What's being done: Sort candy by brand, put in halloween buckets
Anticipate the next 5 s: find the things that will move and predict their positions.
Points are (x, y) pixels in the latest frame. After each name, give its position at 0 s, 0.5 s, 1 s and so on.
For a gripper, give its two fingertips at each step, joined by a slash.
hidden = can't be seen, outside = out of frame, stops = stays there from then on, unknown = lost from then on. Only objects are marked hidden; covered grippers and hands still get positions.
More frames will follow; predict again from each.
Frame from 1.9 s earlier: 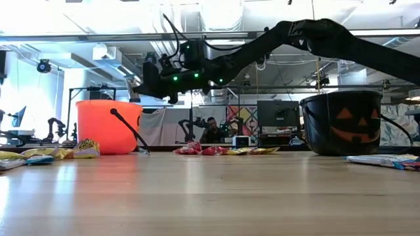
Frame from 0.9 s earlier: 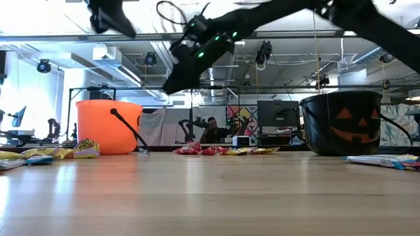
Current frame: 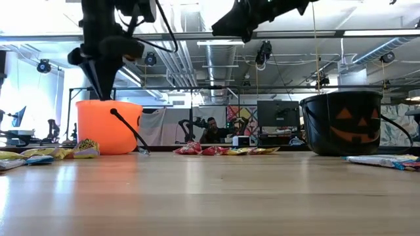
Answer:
yellow candy packet: (48, 153) (48, 153) (48, 153) (49, 153) (49, 152) (65, 137) (102, 101) (140, 65) (158, 55) (162, 63) (163, 65)
yellow Sour Patch packet: (85, 149) (85, 149) (85, 149) (87, 149) (89, 149) (92, 149) (94, 149) (97, 149) stops
robot's left gripper: (103, 101)/(105, 101) (68, 128)/(72, 129) (52, 134)/(64, 140) (48, 145)/(63, 151) (50, 155)/(59, 159) (71, 149)/(71, 149) (115, 93)/(115, 93) (147, 45)/(147, 45) (155, 59)/(155, 59) (161, 57)/(161, 57) (156, 67)/(156, 67)
robot's right gripper: (212, 29)/(212, 33) (210, 32)/(210, 35) (209, 32)/(210, 35) (209, 32)/(210, 35) (210, 32)/(210, 35) (210, 33)/(210, 36) (212, 41)/(212, 43) (189, 54)/(186, 54) (173, 56)/(170, 55) (174, 59)/(174, 59) (183, 54)/(182, 54)

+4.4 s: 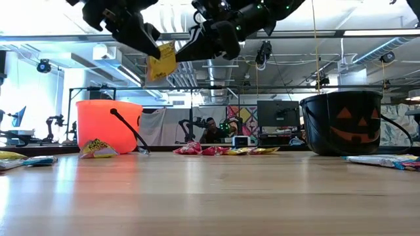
yellow candy packet: (161, 62) (163, 66) (167, 62) (177, 58) (196, 72) (296, 72) (316, 86) (332, 85) (337, 83) (339, 85) hidden
robot's left gripper: (160, 57)/(160, 57) (156, 66)/(156, 66) (164, 59)/(164, 59) (169, 53)/(169, 53) (168, 60)/(165, 58) (168, 59)/(165, 59) (169, 59)/(166, 59) (179, 45)/(180, 45) (179, 13)/(178, 8) (176, 16)/(172, 6) (168, 10)/outside
robot's right gripper: (173, 60)/(173, 60) (182, 54)/(182, 54) (181, 53)/(179, 53) (180, 56)/(180, 55) (204, 70)/(204, 70) (295, 72)/(295, 72) (320, 81)/(320, 81) (334, 82)/(334, 82) (338, 80)/(338, 80) (341, 87)/(345, 85) (324, 78)/(334, 75)

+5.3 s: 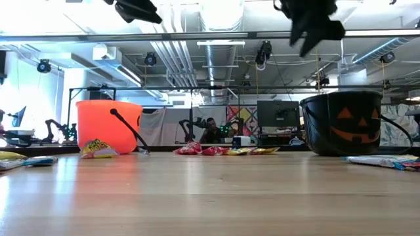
red candy packet: (415, 165) (415, 165) (415, 165) (401, 148) (366, 106) (274, 29) (207, 10) (174, 2) (167, 2) (158, 7) hidden
robot's left gripper: (159, 21)/(155, 13) (148, 5)/outside (145, 12)/(136, 4) (144, 12)/(135, 5) (145, 13)/(136, 6) (157, 16)/(147, 9) outside (177, 3)/outside outside (147, 3)/(147, 2) outside
robot's right gripper: (292, 46)/(301, 55) (345, 58)/(347, 72) outside outside outside (270, 28)/(270, 28) (202, 8)/(202, 9) outside outside (187, 6)/(184, 17) (203, 38)/(202, 46)

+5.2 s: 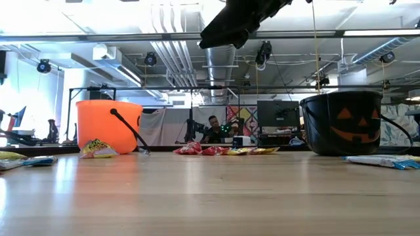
white and blue candy bar: (381, 161) (381, 161) (381, 161) (381, 161) (381, 161) (381, 161) (379, 161) (359, 154) (290, 122) (235, 82) (205, 39)
robot's left gripper: outside outside outside outside (122, 11)/(116, 7) (133, 13)/(130, 11) (134, 14)/(132, 13) (135, 14)/(132, 12) (136, 8)/(132, 5) (143, 16)/(138, 8) (166, 38)/(165, 26)
robot's right gripper: (202, 38)/(201, 46) (202, 38)/(201, 46) (204, 42)/(206, 51) (320, 100)/(326, 104) (375, 118)/(383, 117) (366, 158)/(379, 155) (361, 164)/(370, 163) (360, 158)/(361, 158) (287, 112)/(287, 112) (233, 75)/(234, 75) (207, 28)/(207, 28)

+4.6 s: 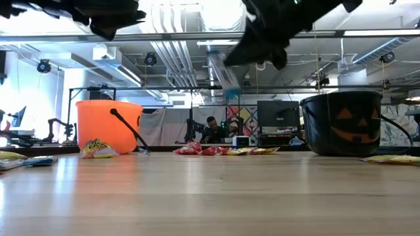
white and blue candy bar: (224, 74) (204, 35) (200, 24) (199, 25) (184, 33) (136, 58) (114, 85) (107, 100) hidden hidden hidden
flat yellow candy packet: (395, 159) (395, 159) (395, 159) (395, 159) (395, 159) (395, 159) (395, 159) (395, 159) (395, 159) (393, 156) (388, 149)
robot's left gripper: (145, 19)/(139, 9) (173, 37)/(171, 24) (203, 42)/(205, 30) (207, 36)/(207, 35) (194, 41)/(194, 41) (118, 68)/(118, 68) (105, 95)/(107, 96) (101, 91)/(107, 94) (124, 61)/(130, 59) (133, 19)/(136, 13) (133, 22)/(136, 17)
robot's right gripper: (225, 64)/(225, 65) (206, 22)/(206, 22) (204, 17)/(204, 18) (204, 17)/(204, 17) (214, 19)/(221, 26) (218, 31)/(227, 38) (218, 34)/(226, 41) (218, 35)/(227, 41) (244, 73)/(252, 84) (372, 141)/(385, 138) (385, 162)/(392, 156)

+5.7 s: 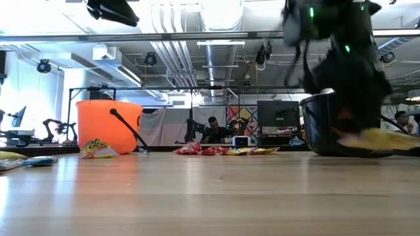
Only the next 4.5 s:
flat yellow candy packet: (381, 140) (329, 86) (325, 79) hidden hidden hidden hidden hidden hidden hidden
robot's left gripper: (136, 25)/(139, 21) (139, 29)/(141, 25) (140, 30)/(143, 27) (141, 31)/(142, 26) (120, 34)/(113, 23) (121, 43)/(113, 35) (128, 36)/(121, 30) (132, 33)/(126, 28) (133, 31)/(128, 26) (138, 28)/(133, 22)
robot's right gripper: (366, 138)/(366, 138) (288, 64)/(288, 64) (316, 77)/(320, 76) (282, 72)/(290, 71) (236, 76)/(241, 77) (399, 113)/(394, 112) outside outside outside (335, 105)/(333, 107)

